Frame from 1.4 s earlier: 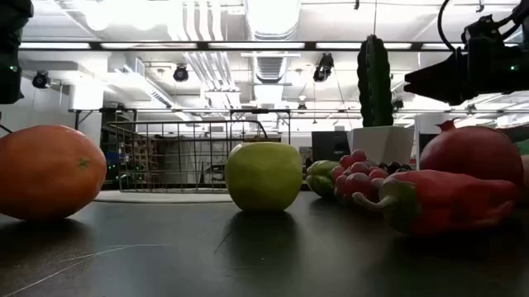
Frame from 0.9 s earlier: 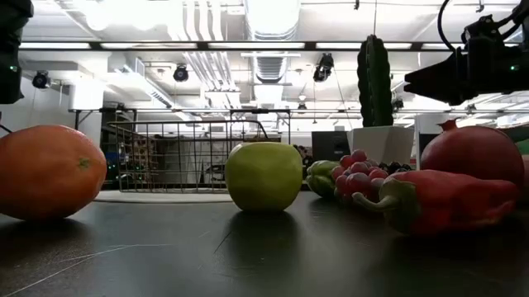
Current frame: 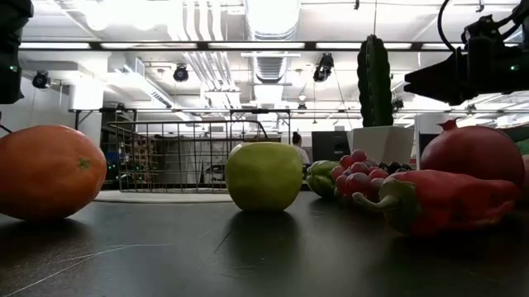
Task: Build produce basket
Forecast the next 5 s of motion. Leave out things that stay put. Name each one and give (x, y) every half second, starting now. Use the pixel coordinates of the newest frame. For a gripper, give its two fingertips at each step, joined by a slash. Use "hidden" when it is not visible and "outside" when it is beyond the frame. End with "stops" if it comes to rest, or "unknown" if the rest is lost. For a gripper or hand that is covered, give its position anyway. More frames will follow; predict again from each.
left gripper: outside outside outside outside outside outside (104, 46)/(70, 2) (109, 52)/(93, 1) (115, 54)/(109, 0) (121, 64)/(142, 4) (135, 41)/(150, 0)
right gripper: (404, 88)/(405, 78) (404, 88)/(405, 78) (404, 88)/(405, 78) (404, 89)/(405, 77) (403, 91)/(405, 74) (403, 95)/(406, 68) (403, 95)/(406, 68) (403, 95)/(406, 68) (403, 96)/(406, 68) (404, 88)/(408, 58) (403, 49)/(419, 17)

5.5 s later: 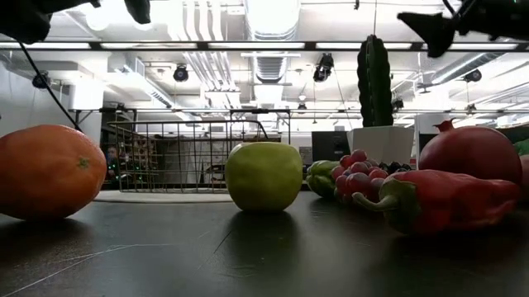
green pepper: (326, 179) (326, 179) (326, 179) (326, 179) (326, 179) (326, 179) (326, 179) (326, 172) (322, 137) (292, 87) (248, 52)
right gripper: (398, 16)/(415, 0) (360, 14)/(384, 1) (331, 40)/(347, 13) (330, 77)/(344, 64) (336, 122)/(353, 120) (338, 157)/(357, 160) (328, 170)/(346, 172) (323, 168)/(336, 172) (320, 132)/(324, 138) (289, 78)/(287, 84) (242, 38)/(238, 44)

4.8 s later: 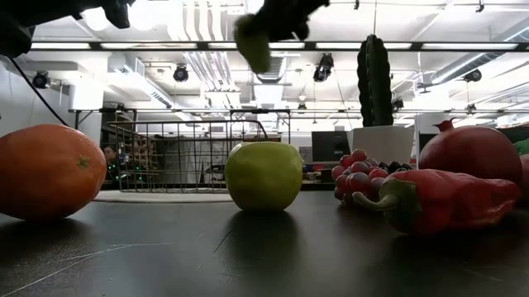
green pepper: (252, 44) (242, 65) (231, 87) (221, 116) (225, 137) (229, 158) (229, 167) (225, 177) stops
right gripper: (247, 28)/(243, 34) (235, 52)/(231, 59) (222, 76)/(220, 84) (212, 108)/(208, 116) (216, 130)/(212, 137) (220, 151)/(216, 157) (224, 154)/(215, 159) (235, 134)/(222, 136) (258, 77)/(249, 72) (291, 44)/(289, 31) (305, 47)/(303, 39)

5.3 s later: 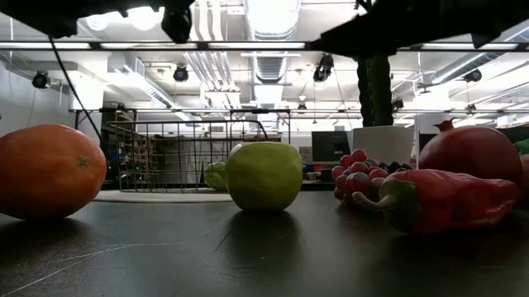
green apple: (264, 177) (264, 177) (264, 177) (264, 177) (264, 177) (273, 142) hidden hidden hidden (191, 125) (180, 160)
left gripper: outside outside (253, 73)/(267, 117) (260, 103)/(266, 141) (261, 133)/(265, 149) (265, 104)/(268, 113) outside outside outside (180, 114)/(199, 114) (171, 149)/(191, 151)
right gripper: (314, 49)/(312, 44) (325, 50)/(322, 46) (336, 52)/(333, 48) (338, 55)/(336, 52) (339, 58)/(336, 55) (340, 64)/(338, 61) (343, 64)/(341, 60) stops

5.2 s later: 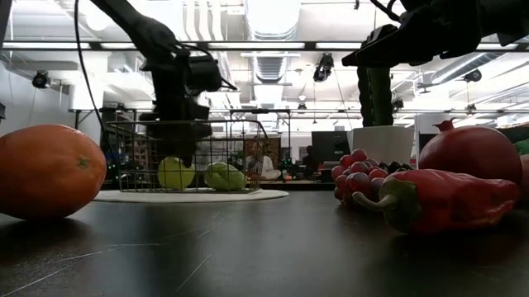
left gripper: (168, 163)/(188, 166) (170, 160)/(191, 164) (173, 154)/(192, 159) (189, 121)/(205, 120) (224, 57)/(234, 42) (241, 32)/(245, 13) (239, 40)/(243, 24) (237, 42)/(240, 29) stops
right gripper: (344, 64)/(342, 59) (344, 64)/(342, 59) (344, 64)/(342, 60) (344, 65)/(342, 61) (345, 68)/(348, 54) (346, 65)/(352, 32) (371, 95)/(360, 67) (391, 144)/(374, 133) (394, 173)/(385, 172) (389, 170)/(384, 170) (393, 159)/(387, 158)

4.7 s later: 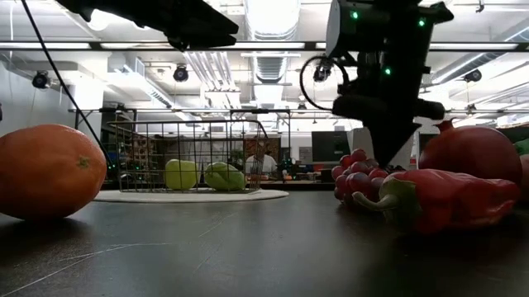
black grape bunch: (388, 179) (388, 179) (388, 179) (388, 179) (387, 179) (374, 163) (312, 102) (251, 41) (249, 12) (246, 2) hidden
left gripper: (236, 41)/(239, 28) (236, 43)/(238, 31) (236, 45)/(238, 33) (235, 46)/(237, 34) (235, 46)/(237, 34) (235, 46)/(237, 34) outside outside outside (231, 17)/(229, 0) (246, 19)/(255, 1)
right gripper: (385, 167)/(381, 167) (398, 153)/(392, 152) (406, 163)/(387, 167) (391, 177)/(377, 172) (387, 178)/(381, 177) (372, 154)/(368, 153) (314, 85)/(309, 83) (256, 15)/(250, 12) outside outside outside

